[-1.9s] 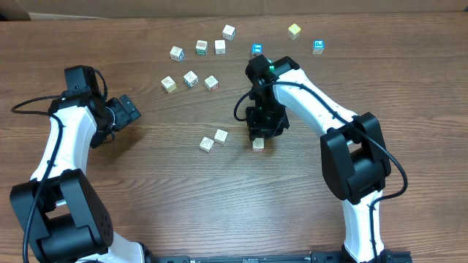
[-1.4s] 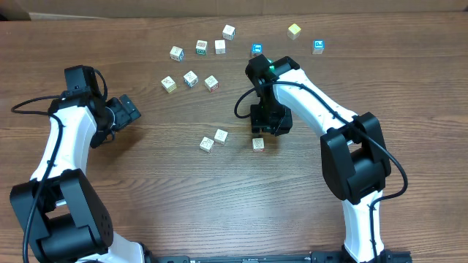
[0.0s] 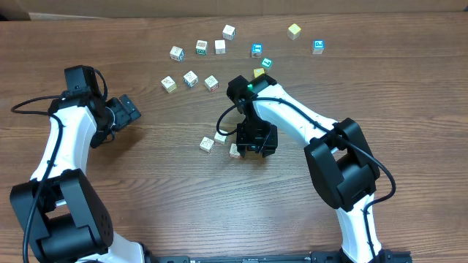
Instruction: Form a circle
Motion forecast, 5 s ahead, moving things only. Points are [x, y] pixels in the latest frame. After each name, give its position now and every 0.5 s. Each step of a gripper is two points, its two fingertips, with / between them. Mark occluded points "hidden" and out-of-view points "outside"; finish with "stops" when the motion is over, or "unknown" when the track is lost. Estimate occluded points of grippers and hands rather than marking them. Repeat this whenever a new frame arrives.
white block with red side: [235, 150] [235, 150] [233, 153] [233, 153] [233, 153] [233, 153] [231, 153] [228, 153] stops
robot's right gripper: [246, 156]/[263, 157] [247, 145]/[263, 146] [242, 148]/[258, 149] [263, 141]/[276, 143] [262, 161]/[262, 161] [247, 159]/[247, 159] [238, 159]/[238, 159] [238, 162]/[238, 162] [235, 163]/[236, 163] stops

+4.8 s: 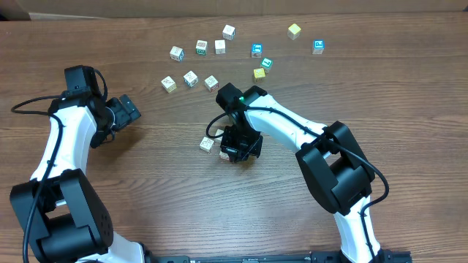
robot's right gripper: [234, 161]/[235, 162] [238, 164]/[240, 164] [242, 159]/[247, 160] [245, 151]/[252, 152] [247, 163]/[247, 163] [223, 169]/[223, 169] [225, 168]/[225, 168] [223, 166]/[223, 166] stops

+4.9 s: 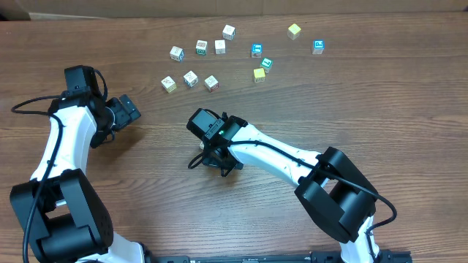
robot's right gripper: [221, 162]/[221, 162] [223, 165]/[223, 165] [222, 164]/[223, 164] [223, 162]/[223, 162] [222, 161]/[222, 161] [210, 149]/[210, 149] [199, 127]/[199, 127] [189, 138]/[189, 138] [193, 140]/[193, 140] [196, 143]/[196, 143] [197, 144]/[197, 144]

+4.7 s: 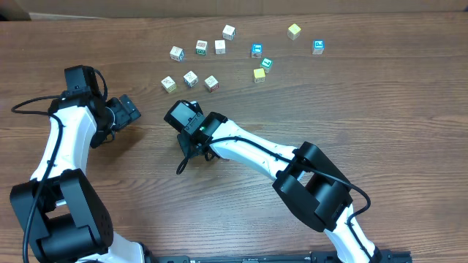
robot's right gripper: [196, 143]/[196, 143] [195, 142]/[195, 142] [194, 138]/[195, 137] [216, 150]/[216, 149] [210, 152]/[215, 151] [212, 149]/[212, 149] [215, 148]/[215, 148] [214, 151]/[214, 151] stops

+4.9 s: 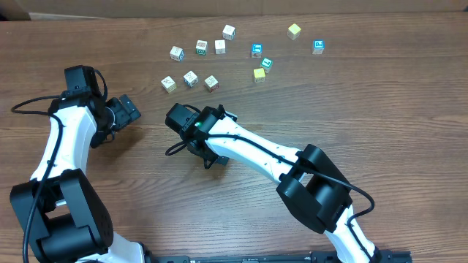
robot's right gripper: [215, 153]/[215, 153] [215, 154]/[215, 154] [215, 154]/[215, 154] [215, 154]/[215, 154] [215, 155]/[215, 155] [214, 155]/[214, 155] [214, 155]/[214, 155] [212, 154]/[212, 154] [207, 154]/[213, 156] [197, 151]/[216, 154] [192, 149]/[215, 152]

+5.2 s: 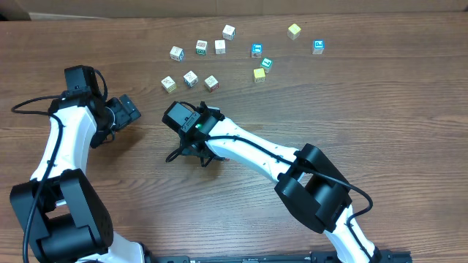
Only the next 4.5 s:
robot's right gripper: [191, 148]/[215, 151] [190, 147]/[214, 150] [189, 147]/[213, 150] [188, 148]/[212, 151] [191, 149]/[215, 151] [227, 76]/[230, 77] [255, 39]/[282, 48] [243, 66]/[273, 66] [252, 73]/[266, 73] [254, 74]/[264, 74]

